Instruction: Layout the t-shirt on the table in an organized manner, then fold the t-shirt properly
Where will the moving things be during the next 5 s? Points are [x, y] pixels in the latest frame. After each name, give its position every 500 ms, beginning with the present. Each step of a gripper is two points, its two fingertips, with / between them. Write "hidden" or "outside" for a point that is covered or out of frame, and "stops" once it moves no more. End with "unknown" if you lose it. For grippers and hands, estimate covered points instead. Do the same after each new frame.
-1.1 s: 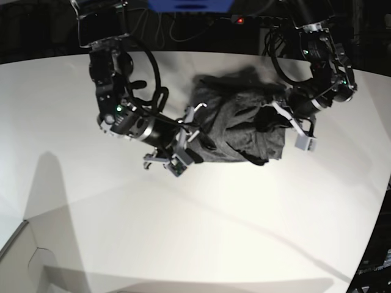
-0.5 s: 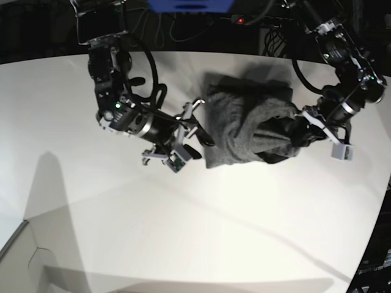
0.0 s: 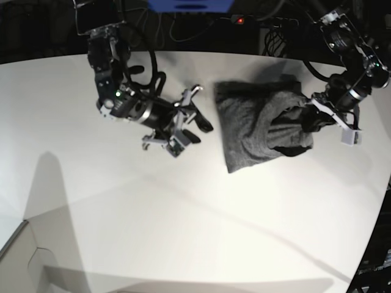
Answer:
dark grey t-shirt: [261, 123] [269, 119] [277, 115] [285, 111] [277, 122] [277, 122] [275, 121] [274, 121] [273, 121] [266, 122] [248, 123]
robot's left gripper: [306, 128]/[305, 128] [314, 128]/[313, 127] [321, 102]/[320, 102] [320, 98]/[319, 98] [312, 131]/[311, 131] [330, 128]/[314, 128] [334, 129]/[317, 133] [329, 132]/[313, 137] [312, 128]/[295, 131] [313, 128]/[296, 130] [280, 137]/[276, 136]
robot's right gripper: [210, 129]/[199, 139] [209, 125]/[208, 127] [208, 125]/[207, 127] [209, 125]/[207, 127] [206, 124]/[204, 126] [201, 128]/[200, 129] [201, 128]/[200, 129] [201, 128]/[200, 129] [202, 128]/[200, 129] [201, 128]/[200, 129] [185, 131]/[184, 133]

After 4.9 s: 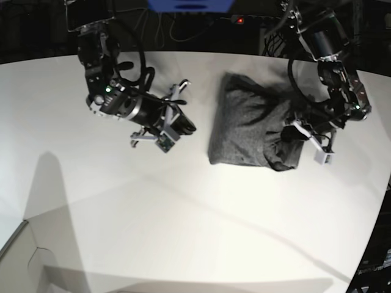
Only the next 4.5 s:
dark grey t-shirt: [257, 124] [218, 122] [194, 124] stops
robot's left gripper: [287, 134]/[283, 134] [236, 153]/[233, 149] [193, 160]/[191, 155] [193, 165]/[189, 153] [204, 206]/[193, 181] [306, 220]/[290, 207] outside [344, 42]/[344, 42] [300, 24]/[300, 24] [279, 21]/[279, 21]
robot's right gripper: [194, 127]/[192, 129] [115, 155]/[113, 156] [82, 147]/[80, 147] [81, 148]/[80, 148] [82, 144]/[81, 145] [75, 142]/[73, 143] [34, 94]/[33, 94] [34, 40]/[33, 39] [64, 21]/[63, 21] outside

